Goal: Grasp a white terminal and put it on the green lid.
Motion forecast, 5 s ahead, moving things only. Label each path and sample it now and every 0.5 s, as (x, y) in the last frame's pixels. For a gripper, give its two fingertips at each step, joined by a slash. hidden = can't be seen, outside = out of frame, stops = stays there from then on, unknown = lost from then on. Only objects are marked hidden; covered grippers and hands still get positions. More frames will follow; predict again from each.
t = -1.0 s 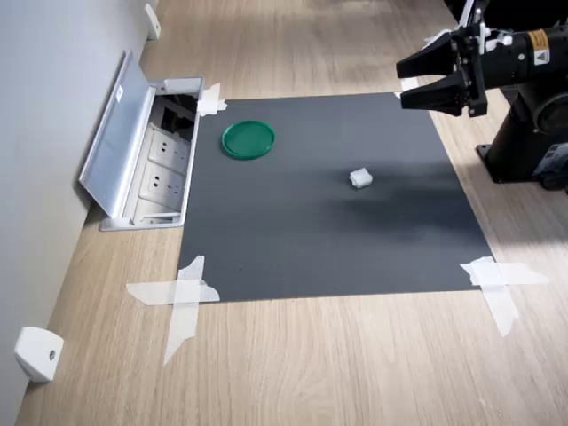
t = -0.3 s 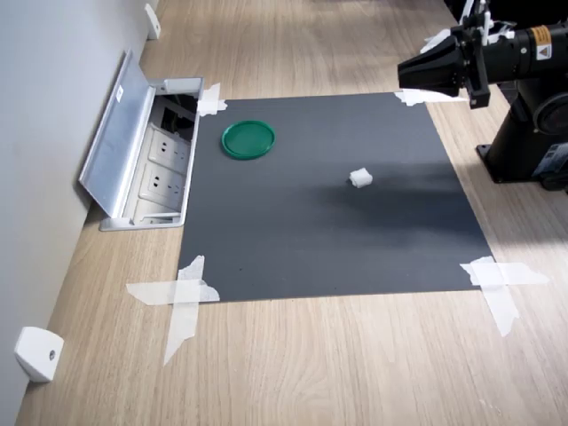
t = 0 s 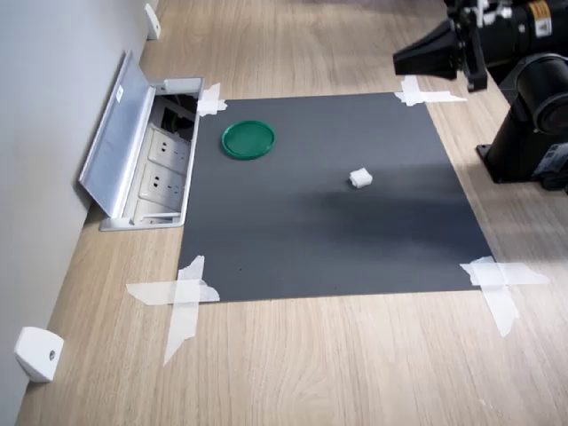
black robot gripper: (394, 60)/(396, 67) (394, 58)/(397, 63) (398, 84)/(401, 87) (380, 97)/(403, 117) (379, 109)/(405, 136) (370, 153)/(398, 182) (359, 175)/(388, 204) (356, 175)/(383, 205) (358, 175)/(385, 205) (364, 163)/(390, 192) (359, 158)/(385, 187)

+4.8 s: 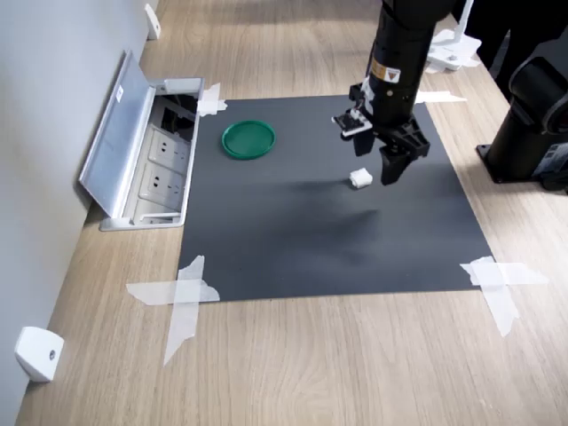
white terminal block: (360, 178) (360, 178) (360, 178) (351, 165) (309, 123) (262, 126) (247, 135) stops
black robot gripper: (362, 154)/(388, 184) (355, 163)/(380, 191) (352, 170)/(372, 192) (345, 161)/(358, 175) (305, 120)/(314, 133) (258, 122)/(267, 134) (243, 129)/(255, 143) (243, 110)/(256, 126) (280, 51)/(288, 60) outside (397, 56)/(398, 64)

